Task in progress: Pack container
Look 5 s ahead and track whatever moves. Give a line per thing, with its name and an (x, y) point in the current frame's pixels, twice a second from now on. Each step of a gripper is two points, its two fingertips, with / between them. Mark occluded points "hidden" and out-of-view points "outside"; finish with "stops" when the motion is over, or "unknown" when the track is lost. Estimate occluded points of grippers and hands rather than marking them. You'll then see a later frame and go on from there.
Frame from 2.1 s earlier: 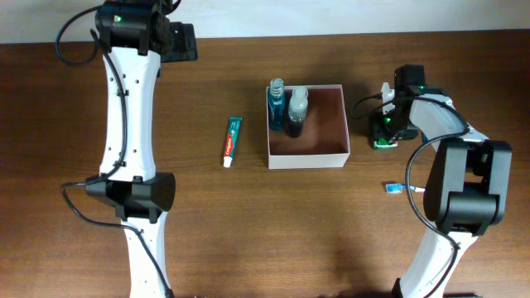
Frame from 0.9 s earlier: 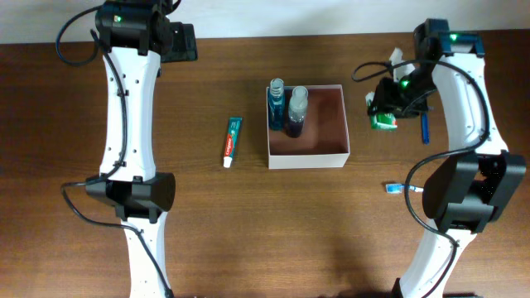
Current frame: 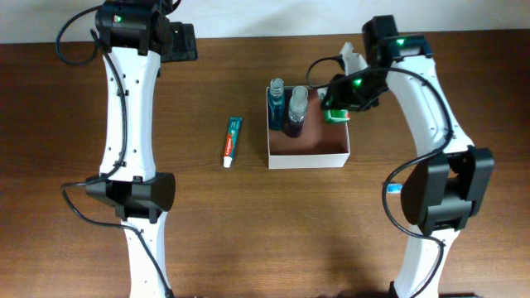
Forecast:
green soap box: (334, 105) (330, 110) (331, 110) (328, 113) (324, 121) (320, 130) stops
robot's right gripper: (322, 107)/(335, 108) (317, 113)/(331, 113) (322, 111)/(337, 110) (316, 114)/(330, 113) (314, 120)/(331, 119) (313, 120)/(333, 119) (316, 110)/(338, 109) (374, 84)/(412, 87) (433, 99)/(476, 112) (428, 109)/(468, 117) (414, 120)/(450, 125)

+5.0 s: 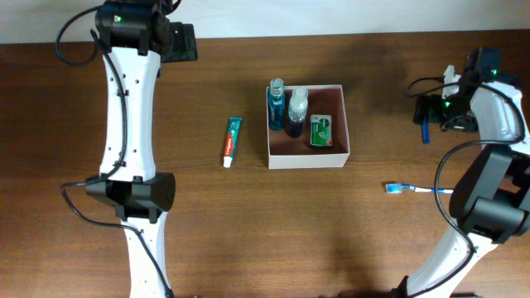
blue razor: (425, 123) (425, 123) (425, 123) (425, 123) (425, 123) (426, 123) (422, 115) (384, 96) (349, 98) (321, 120) (307, 137)
robot's right gripper: (414, 120)/(450, 125) (413, 117)/(448, 122) (409, 120)/(443, 126) (407, 123)/(441, 129) (413, 124)/(436, 128) (423, 126)/(425, 126) (421, 118)/(421, 118) (393, 85)/(393, 85) (343, 103)/(343, 103) (326, 112)/(332, 111) (328, 113)/(341, 113)

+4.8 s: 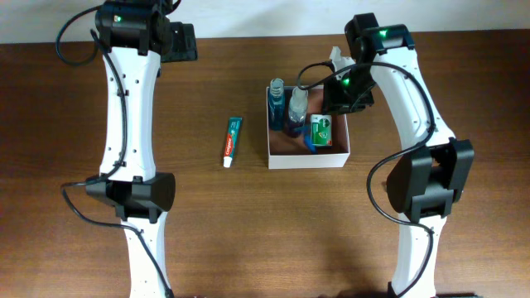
blue razor: (307, 137) hidden (291, 155) stops
robot's right gripper: (323, 112)/(335, 112) (356, 108)/(375, 110) (422, 109)/(464, 125) (478, 157)/(510, 196) (472, 194)/(479, 236) (449, 170)/(462, 209) (428, 174)/(440, 210) (432, 170)/(443, 206) (428, 175)/(440, 210) stops

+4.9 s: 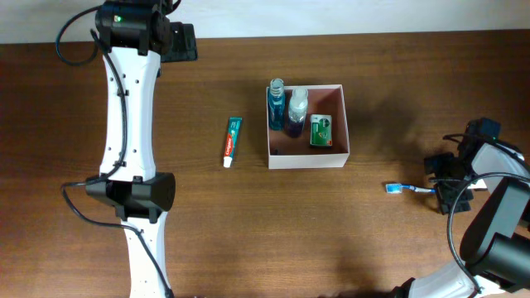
blue and white toothbrush: (424, 190) (424, 190) (424, 190) (424, 190) (424, 190) (424, 191) (421, 193) (419, 164) (419, 115) (337, 108) (332, 116)
robot's right gripper: (428, 176)/(440, 211) (428, 177)/(440, 212) (429, 177)/(441, 212) (429, 177)/(441, 212) (429, 177)/(441, 212) (436, 188)/(440, 201) (437, 195)/(437, 195) (423, 162)/(423, 162) (422, 92)/(422, 92) (340, 86)/(340, 86) (330, 100)/(331, 100)

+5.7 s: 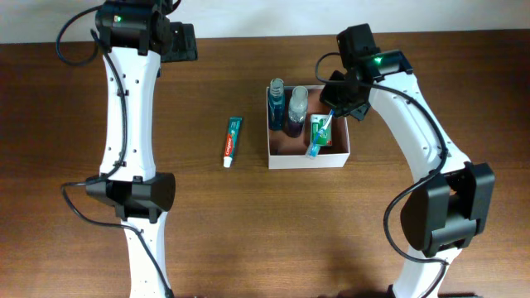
blue and white toothbrush: (325, 125) (311, 127) stops
robot's left gripper: (139, 53)/(185, 49) (139, 53)/(185, 49) (139, 53)/(185, 49) (139, 53)/(185, 49) (139, 53)/(185, 49) (139, 53)/(185, 49) (140, 52)/(186, 48) (157, 64)/(202, 59) (182, 95)/(224, 92) (188, 123)/(227, 122) (207, 139)/(243, 140)
robot's right gripper: (333, 106)/(334, 106) (328, 105)/(332, 108) (348, 109)/(364, 122) (395, 122)/(433, 139) (429, 135)/(472, 146) (433, 136)/(476, 147) stops

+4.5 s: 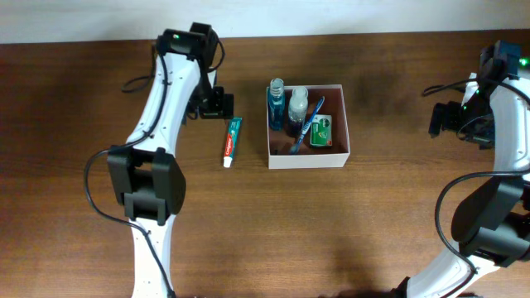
toothpaste tube: (232, 142) (232, 142) (232, 142) (230, 142) (226, 138) (225, 104) (242, 46) (311, 45) (335, 78) (336, 95) (335, 107)
robot's left gripper: (189, 123)/(228, 122) (207, 140)/(244, 141) (210, 146)/(245, 147) (218, 143)/(239, 144) (225, 147)/(231, 147) (219, 101)/(224, 101) (238, 39)/(244, 39) (317, 46)/(324, 48) (337, 78)/(344, 81) (331, 96)/(340, 100) (328, 103)/(336, 107)

